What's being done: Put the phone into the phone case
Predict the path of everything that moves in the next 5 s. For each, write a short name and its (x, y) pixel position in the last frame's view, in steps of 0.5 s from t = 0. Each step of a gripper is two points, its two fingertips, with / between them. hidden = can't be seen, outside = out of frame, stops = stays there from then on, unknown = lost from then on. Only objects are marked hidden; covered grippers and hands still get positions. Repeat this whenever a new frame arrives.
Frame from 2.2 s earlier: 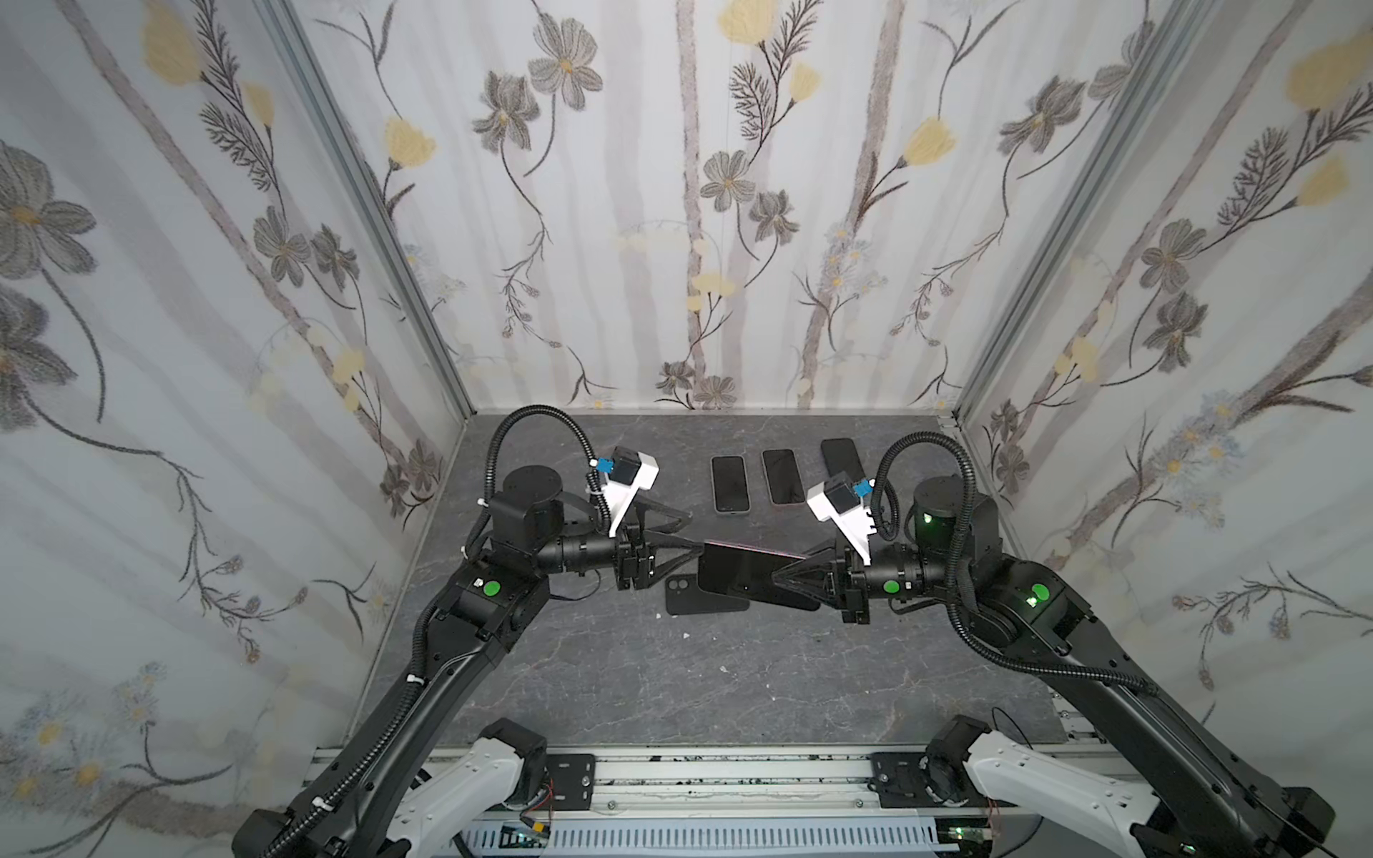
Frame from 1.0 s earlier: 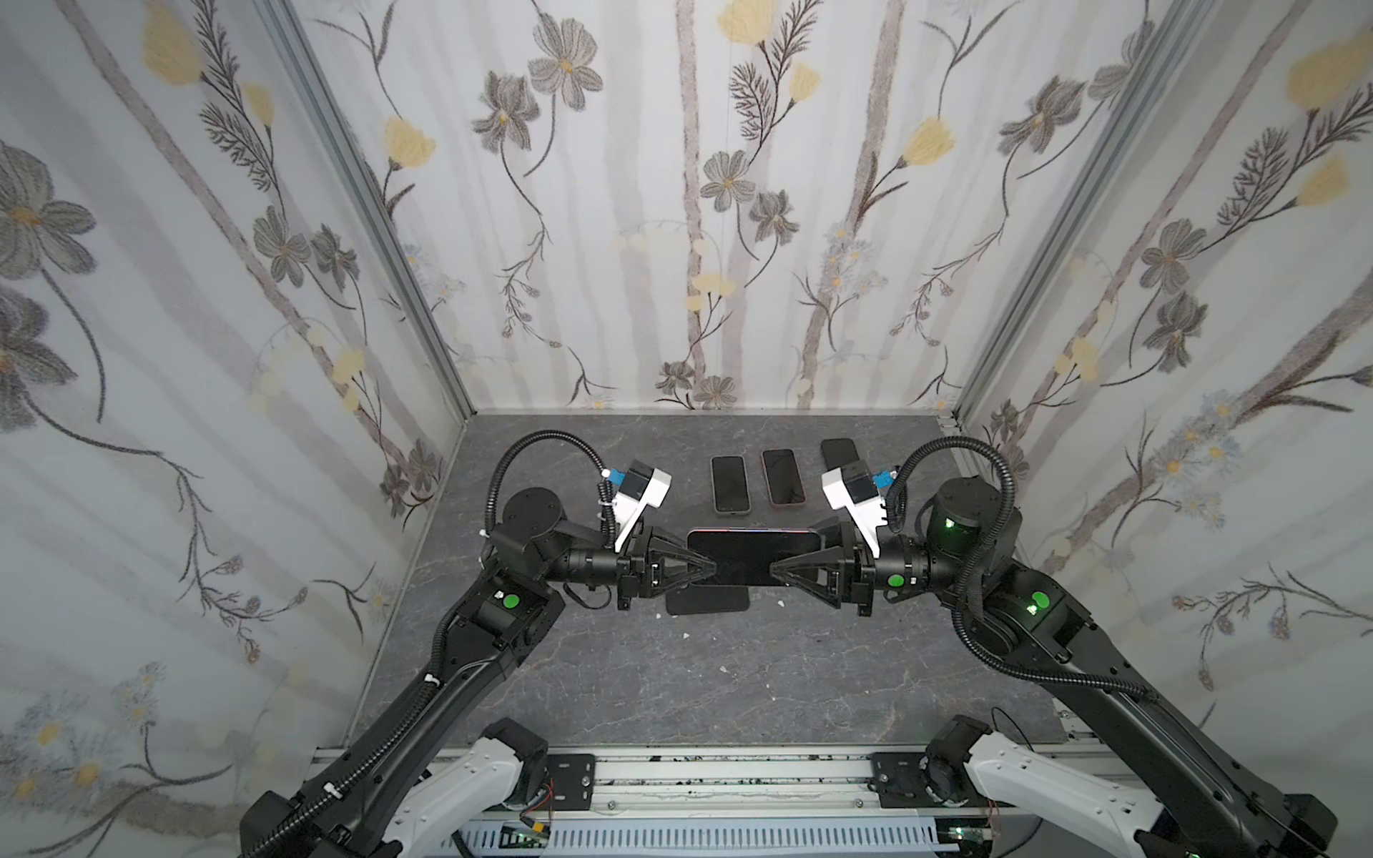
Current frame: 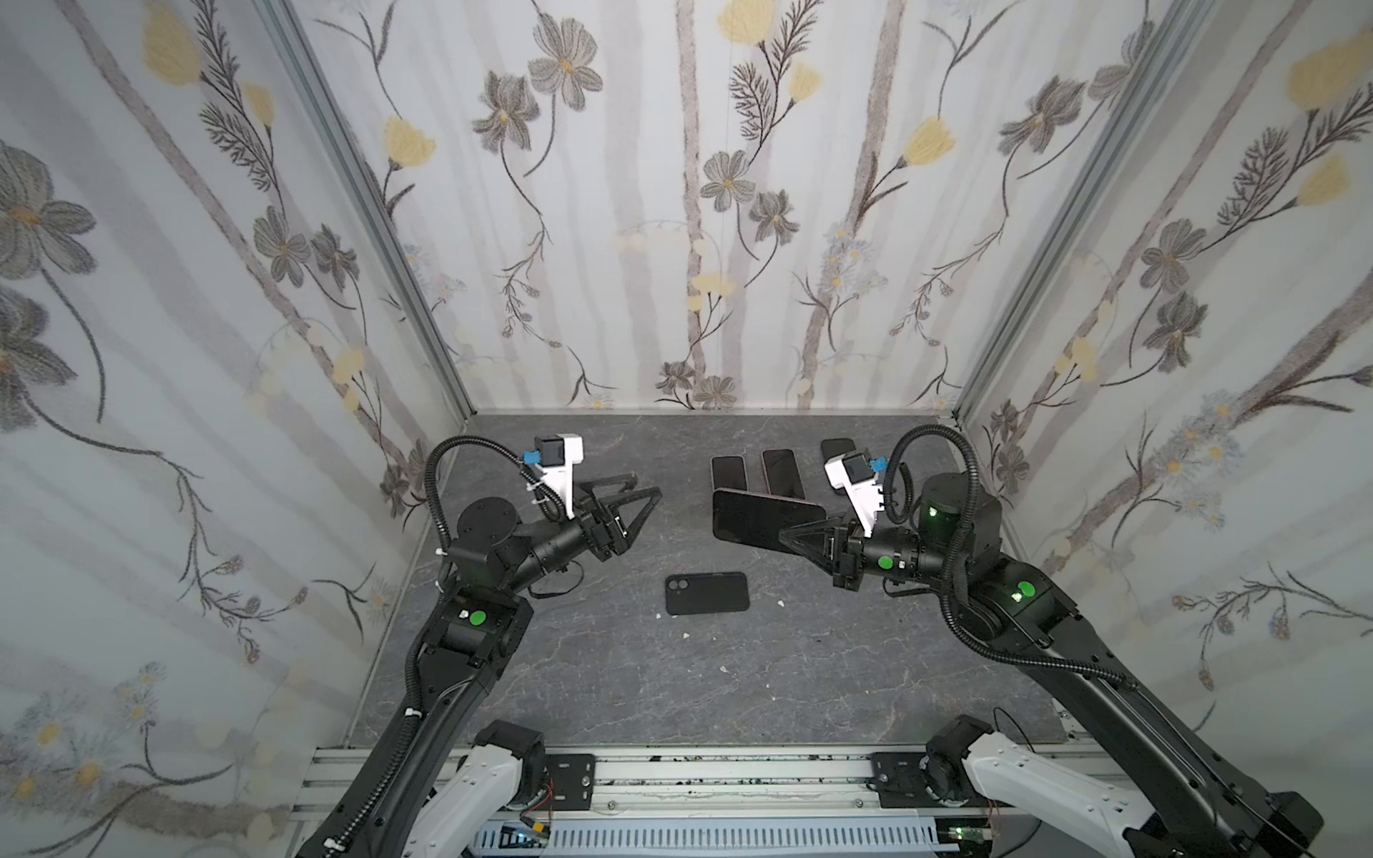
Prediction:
pink-edged black phone: (768, 521) (736, 566) (717, 573) (708, 579) stops
robot's left gripper: (636, 478)/(658, 490) (619, 532)/(644, 523) (640, 567)/(661, 557) (658, 585)/(678, 577) (664, 591)/(681, 584) (655, 590)/(673, 584) stops
robot's right gripper: (781, 536)/(782, 534) (744, 574)/(746, 574) (719, 576)/(721, 577) (709, 588)/(711, 589) (711, 589)/(719, 594) (721, 576)/(740, 583) (743, 581)/(759, 585) (743, 591)/(750, 593) (738, 594)/(748, 596) (745, 600)/(749, 600) (744, 605)/(745, 605)

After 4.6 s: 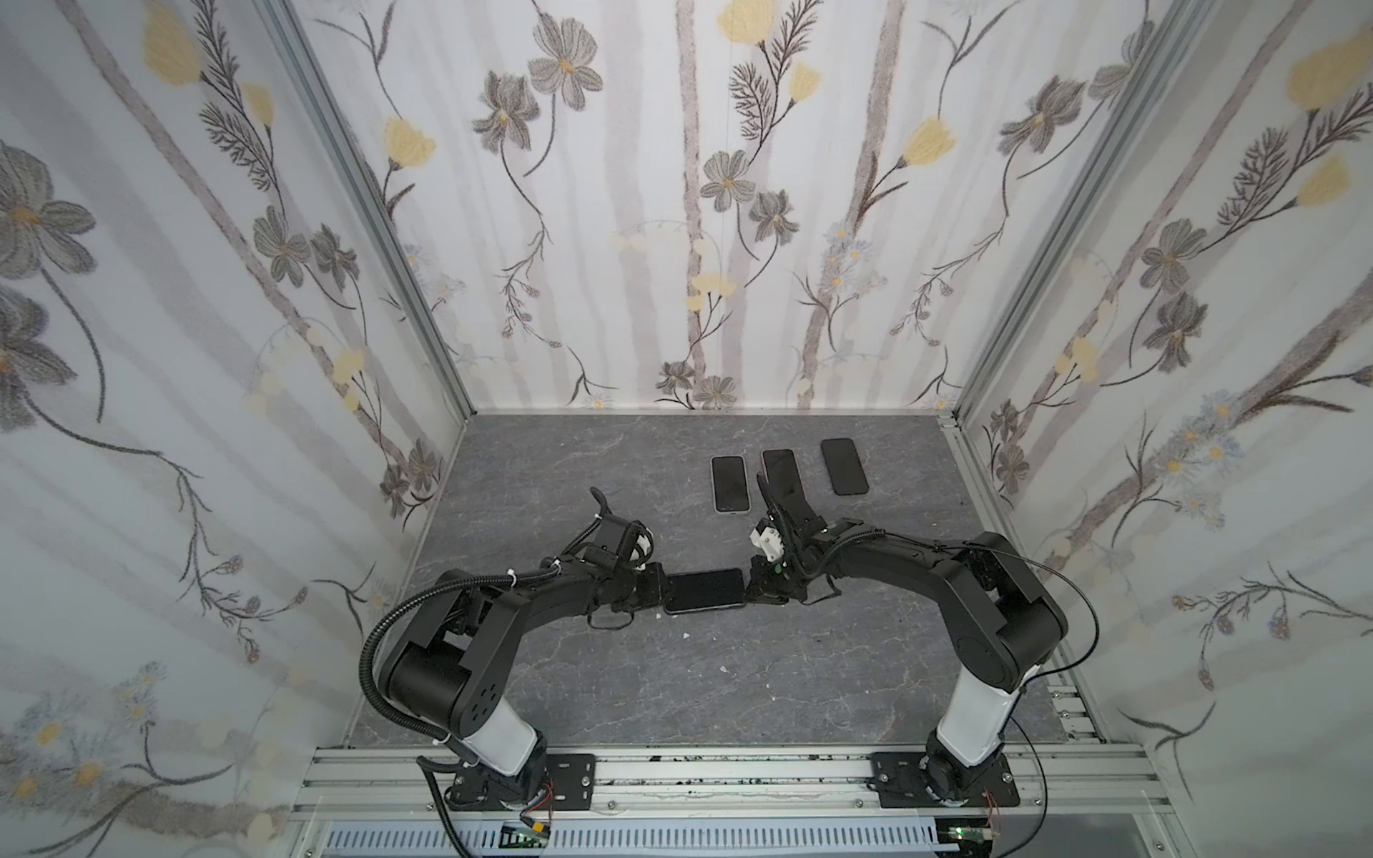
robot's right gripper: (744, 600)/(747, 600) (744, 606)/(745, 606) (744, 607)/(745, 608) (748, 580)/(760, 581) (742, 588)/(749, 588) (742, 595)/(745, 595) (745, 578)/(754, 578) stops

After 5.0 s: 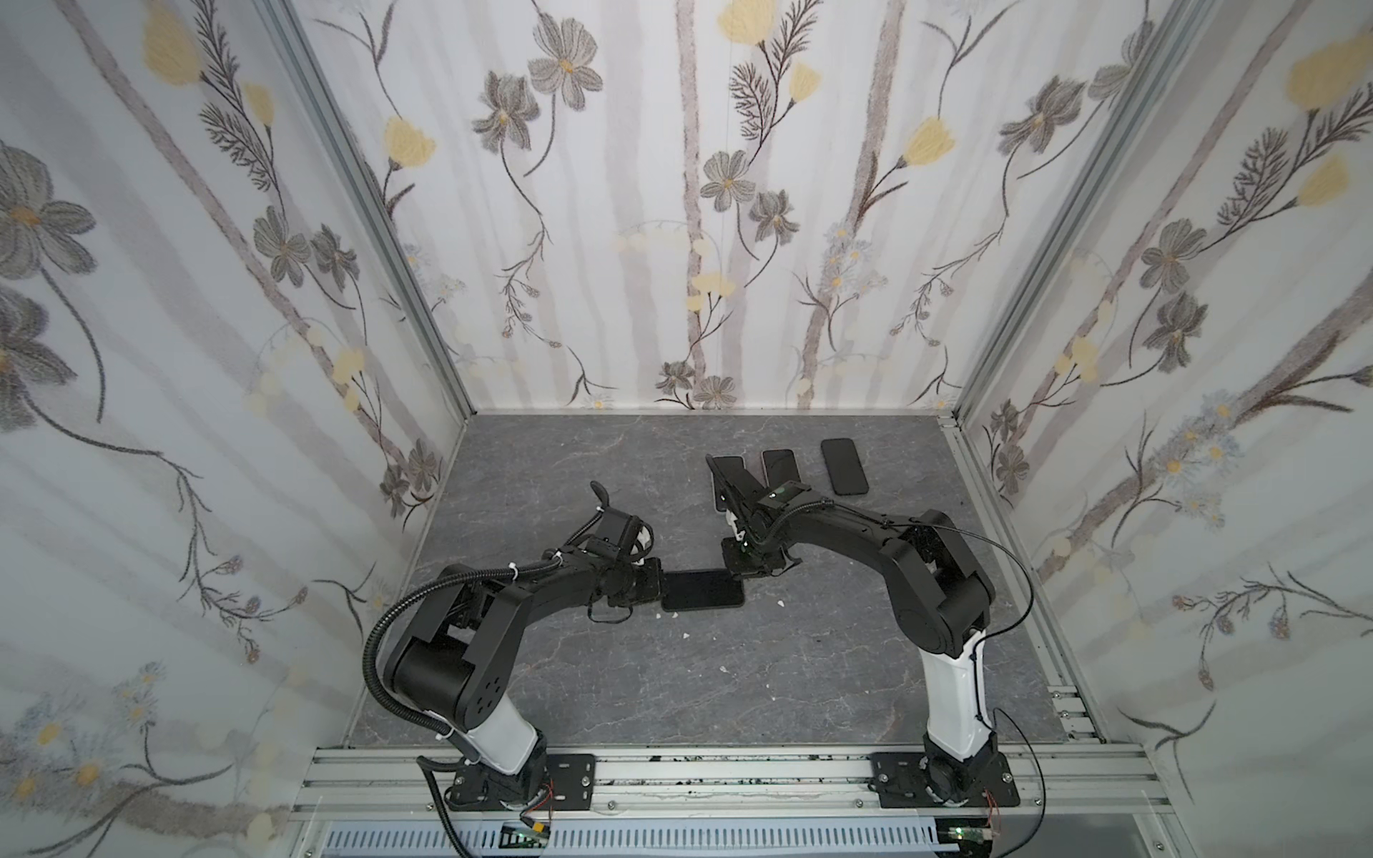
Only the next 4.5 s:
pink-edged black phone: (701, 588) (701, 588) (701, 588) (701, 584) (710, 577) (740, 571) stops
black phone case: (701, 590) (701, 590) (701, 590) (701, 584) (710, 579) (740, 573) stops
robot's left gripper: (658, 591)/(667, 589) (647, 565)/(659, 561) (611, 539)/(635, 534) (607, 545)/(632, 540) (603, 543)/(628, 538) (601, 532)/(624, 526) (589, 522)/(613, 512) (507, 526)/(551, 512) (509, 536)/(561, 524) (503, 528)/(555, 514)
robot's right gripper: (736, 575)/(745, 574) (712, 554)/(737, 541) (704, 596)/(716, 551) (705, 604)/(711, 559) (704, 596)/(726, 565) (727, 583)/(767, 578) (716, 560)/(764, 564) (886, 515)/(942, 530) stops

